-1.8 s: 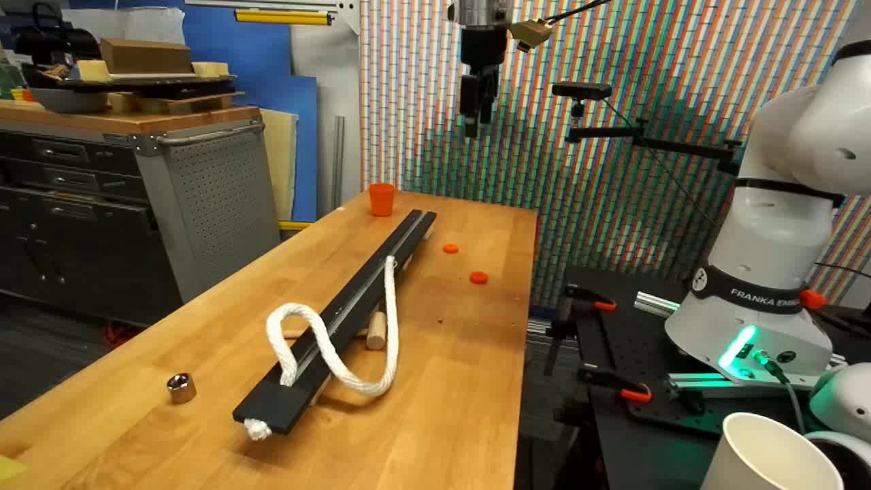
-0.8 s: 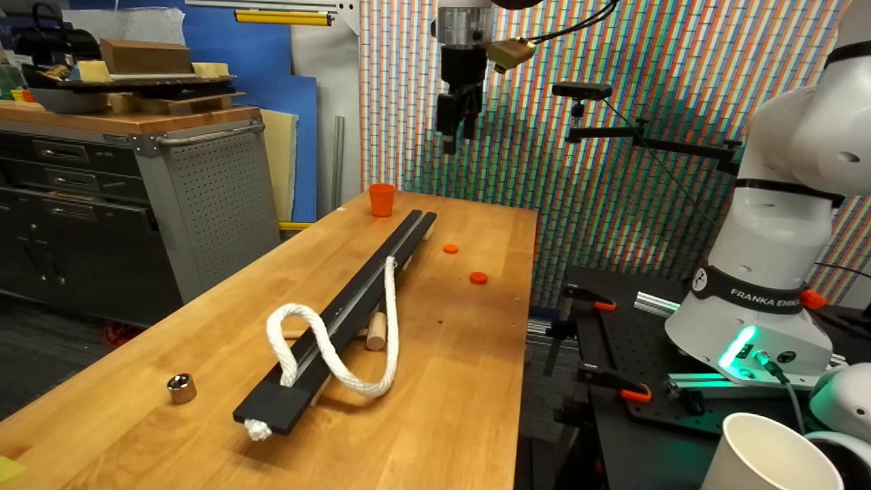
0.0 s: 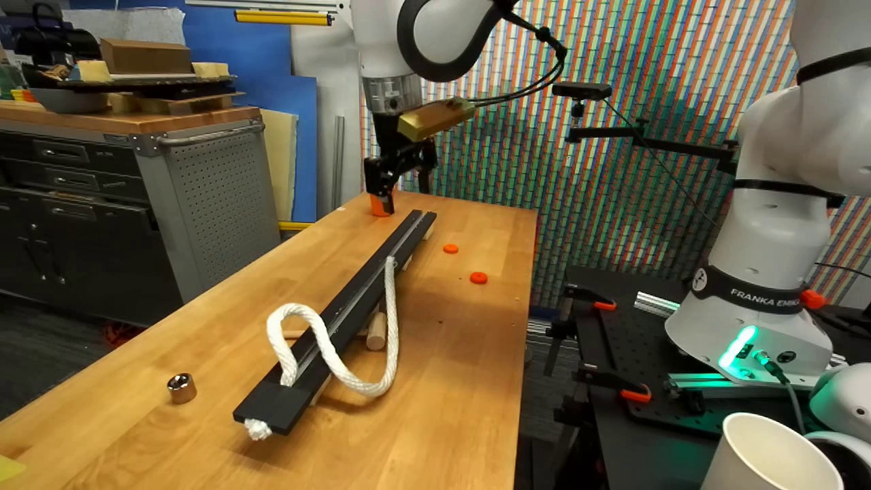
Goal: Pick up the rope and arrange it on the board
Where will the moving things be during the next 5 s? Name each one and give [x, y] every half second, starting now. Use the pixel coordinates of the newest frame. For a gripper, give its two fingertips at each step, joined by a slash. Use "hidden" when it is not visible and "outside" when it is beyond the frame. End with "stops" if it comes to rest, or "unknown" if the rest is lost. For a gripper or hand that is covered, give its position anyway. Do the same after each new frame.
white rope: [335, 348] [335, 348] [335, 348] [335, 348] [335, 348] [338, 350] [340, 349] [341, 336] [345, 324] [345, 316] [342, 310]
gripper: [423, 193]/[391, 211] [418, 214]/[381, 234] [410, 234]/[369, 251] [412, 255]/[369, 273] [409, 261]/[367, 278] [393, 265]/[370, 274] [386, 267]/[381, 268] [387, 249]/[383, 250] [402, 206]/[398, 207] [426, 191]/[423, 191] [429, 183]/[425, 183]

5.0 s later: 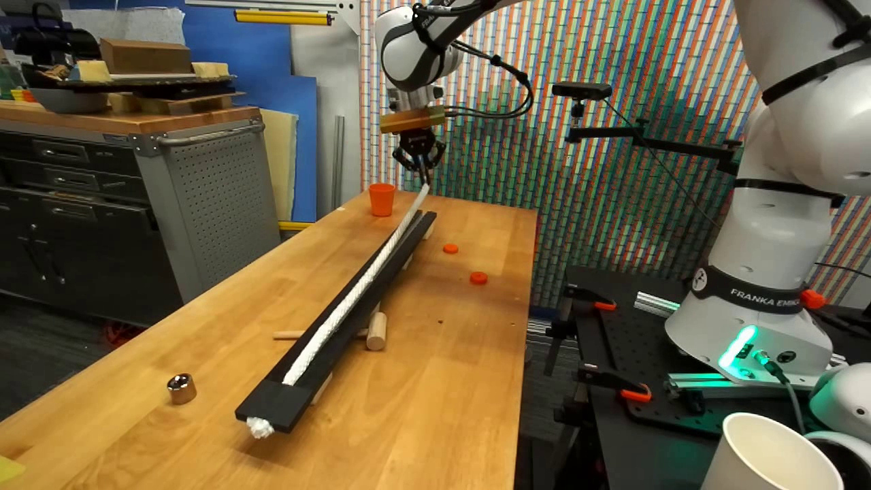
gripper: [429, 183]/[425, 183] [423, 197]/[420, 197] [429, 203]/[426, 204] [430, 210]/[427, 210] [426, 211]/[423, 211] stops

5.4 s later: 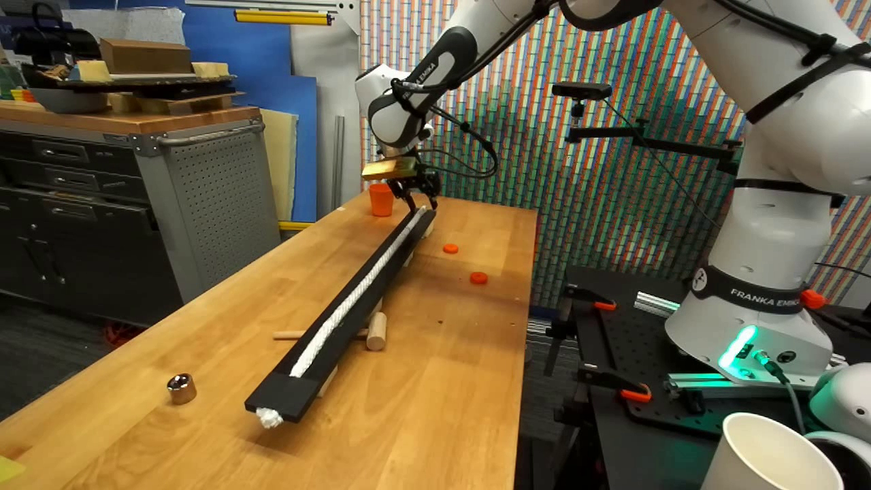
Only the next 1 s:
gripper: [435, 207]/[415, 208] [433, 195]/[404, 199] [412, 172]/[378, 180]

